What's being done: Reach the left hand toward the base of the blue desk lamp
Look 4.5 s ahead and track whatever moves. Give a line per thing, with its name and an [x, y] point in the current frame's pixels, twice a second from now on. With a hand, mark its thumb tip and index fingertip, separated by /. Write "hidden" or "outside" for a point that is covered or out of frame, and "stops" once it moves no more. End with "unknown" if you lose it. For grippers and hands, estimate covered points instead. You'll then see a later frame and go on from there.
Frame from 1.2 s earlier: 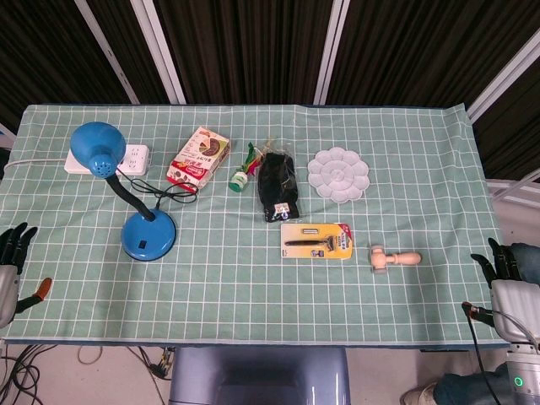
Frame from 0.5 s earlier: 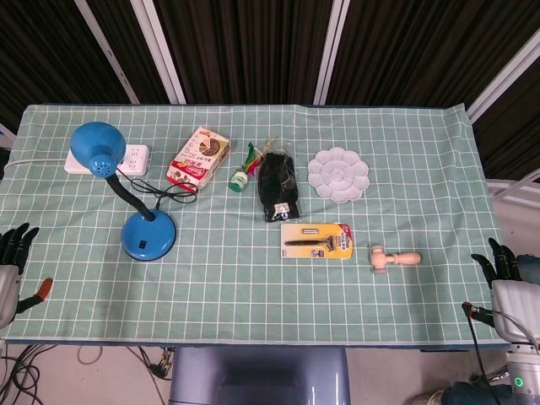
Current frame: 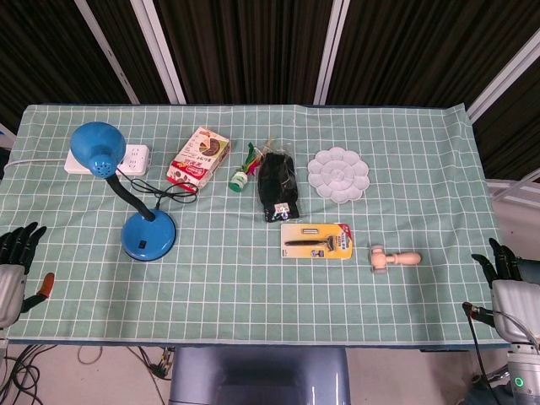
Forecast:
left robot hand: [51, 273]/[46, 227] [61, 266]/[69, 227] [90, 265]/[106, 233] [107, 268]/[123, 241] [115, 269]/[132, 244] [120, 269]/[139, 245] [123, 268]/[143, 245] [124, 269]/[143, 245] [123, 266]/[142, 245] [121, 262]/[142, 244]
right robot hand: [463, 305]/[472, 256] [466, 305]/[476, 256] [468, 305]/[478, 256] [469, 305]/[480, 256] stops

